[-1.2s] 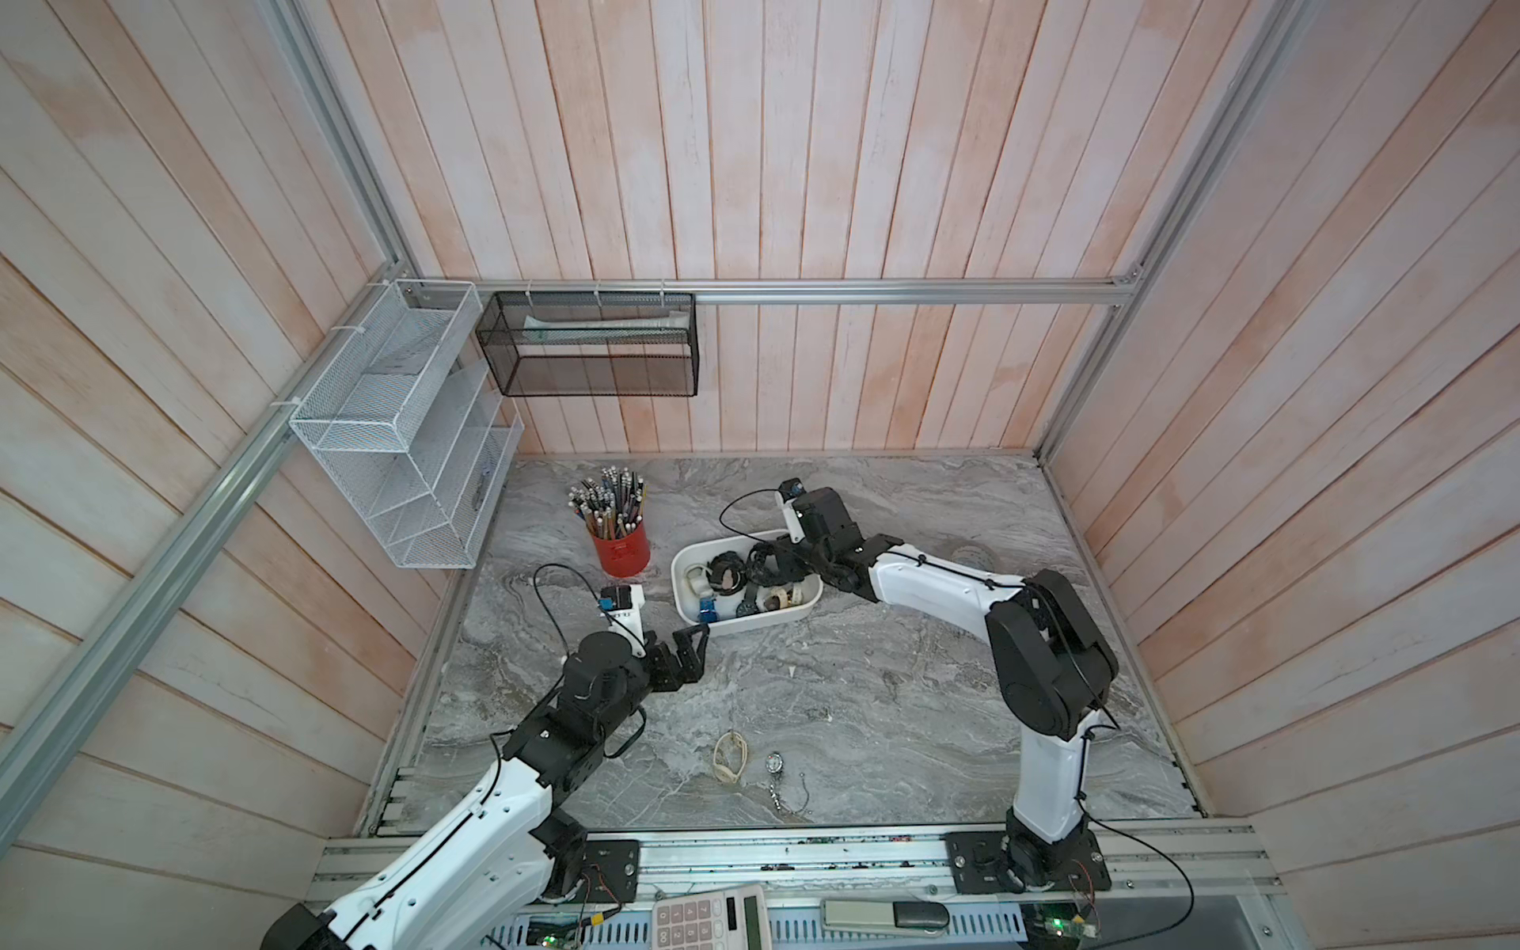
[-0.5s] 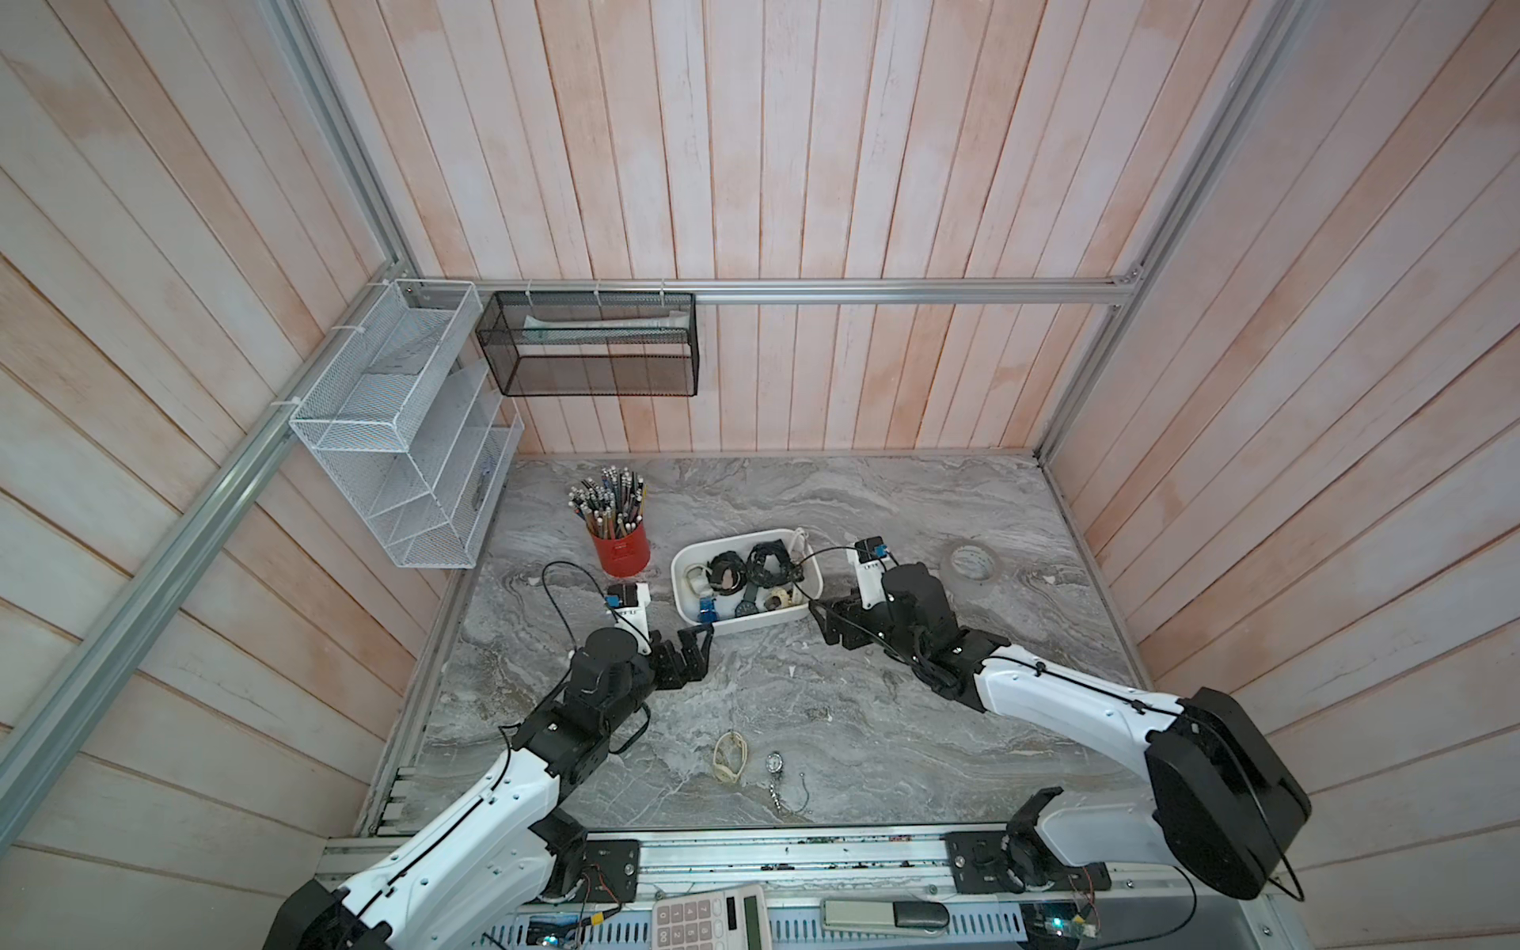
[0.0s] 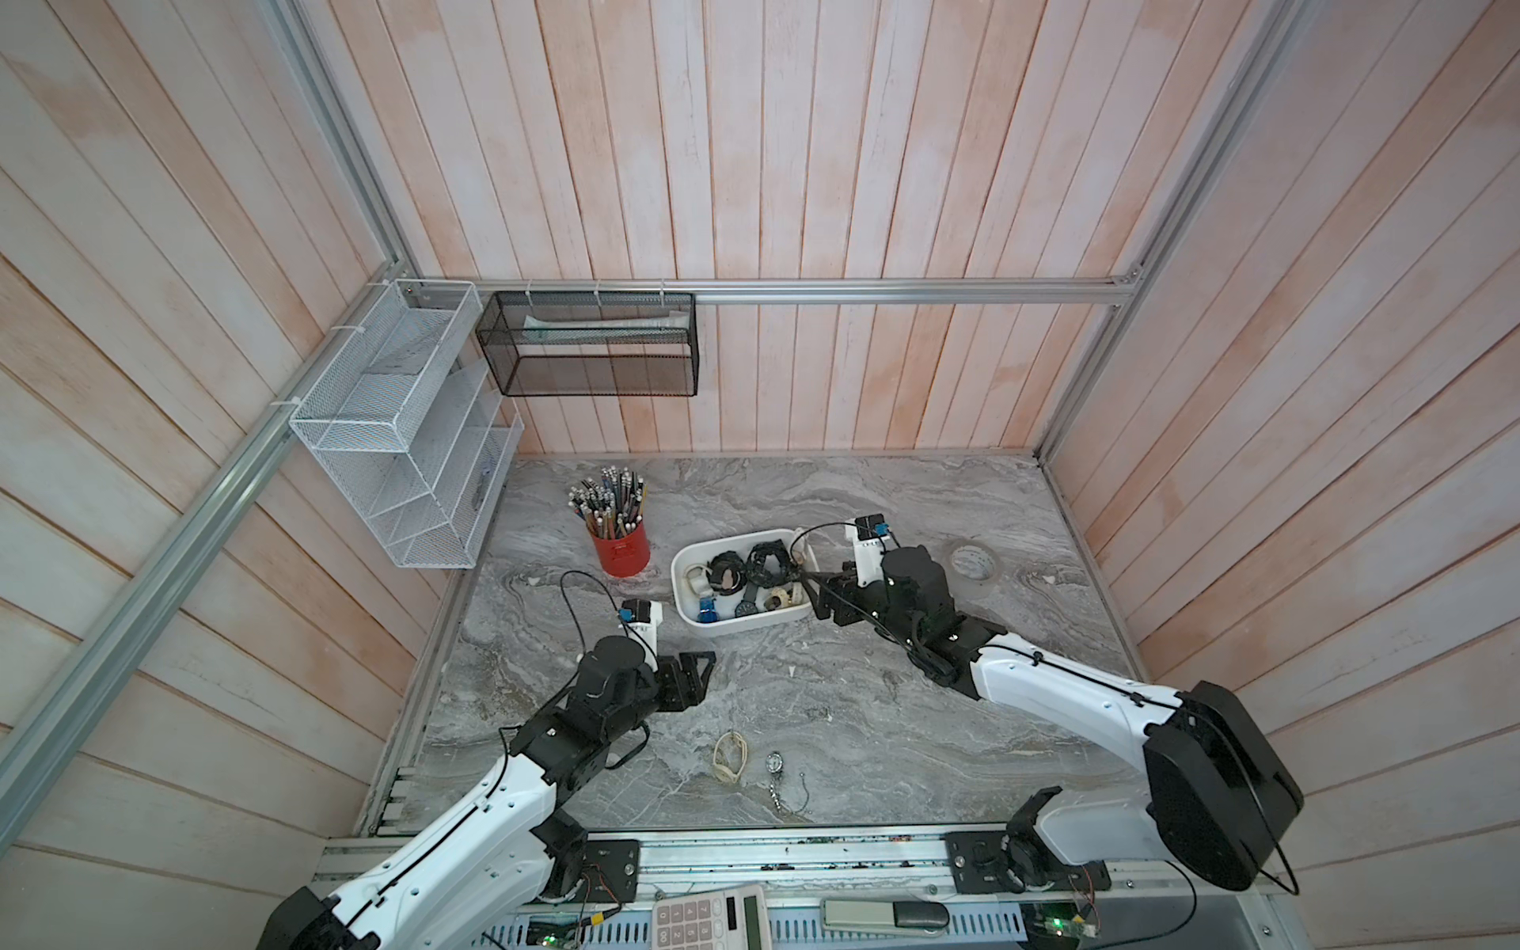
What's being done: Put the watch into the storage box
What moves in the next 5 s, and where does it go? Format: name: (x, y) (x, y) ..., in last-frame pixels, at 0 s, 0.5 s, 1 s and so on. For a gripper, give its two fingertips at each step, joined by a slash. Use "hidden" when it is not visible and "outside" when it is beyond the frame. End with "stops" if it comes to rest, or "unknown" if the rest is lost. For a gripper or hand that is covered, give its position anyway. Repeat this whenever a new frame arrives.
beige watch: (729, 758) (729, 758) (729, 758) hidden (732, 689) hidden hidden hidden (755, 601) stops
robot's left gripper: (676, 659)/(714, 657) (706, 727)/(739, 734) (712, 740)/(726, 744) (720, 733)/(721, 734) (720, 632)/(721, 632) (736, 577)/(737, 577) (737, 576)/(738, 576) (716, 576)/(755, 582) (674, 603)/(729, 610) (652, 615)/(707, 616) (636, 621)/(692, 619)
robot's right gripper: (801, 576)/(842, 567) (802, 578)/(842, 569) (805, 575)/(847, 567) (806, 575)/(848, 567) (810, 574)/(852, 567) (814, 578)/(857, 572) (816, 578)/(859, 571) (818, 577)/(860, 571) (818, 586)/(859, 580) (786, 688)/(823, 676) (765, 796)/(799, 772)

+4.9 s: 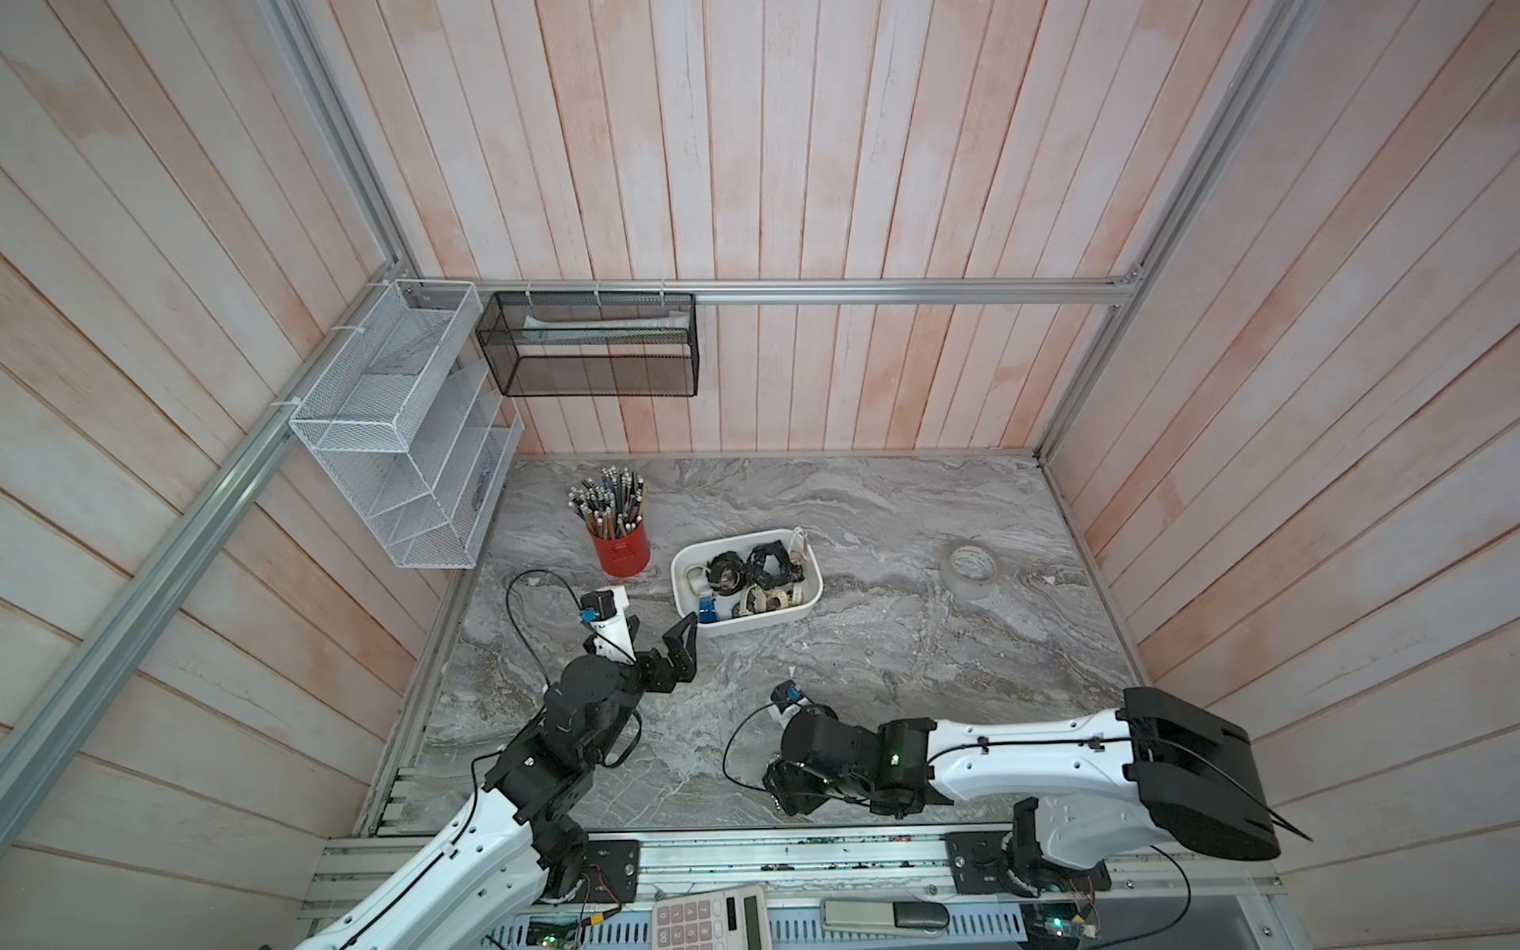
robot's left gripper: (639, 618)/(694, 617) (629, 625)/(685, 623) (627, 626)/(683, 624) (628, 627)/(684, 625) (633, 630)/(688, 627) (635, 634)/(689, 629) (637, 636)/(691, 630) (637, 634)/(691, 629) (640, 628)/(694, 624) (580, 602)/(646, 593) (537, 607)/(597, 593)
robot's right gripper: (765, 781)/(800, 758) (759, 799)/(783, 783) (769, 781)/(771, 779) (786, 740)/(788, 739) (771, 563)/(773, 562) (749, 521)/(752, 520) (736, 540)/(738, 538) (733, 540)/(771, 523) (829, 575)/(883, 563) (943, 580)/(1007, 587) (986, 589)/(1048, 603)

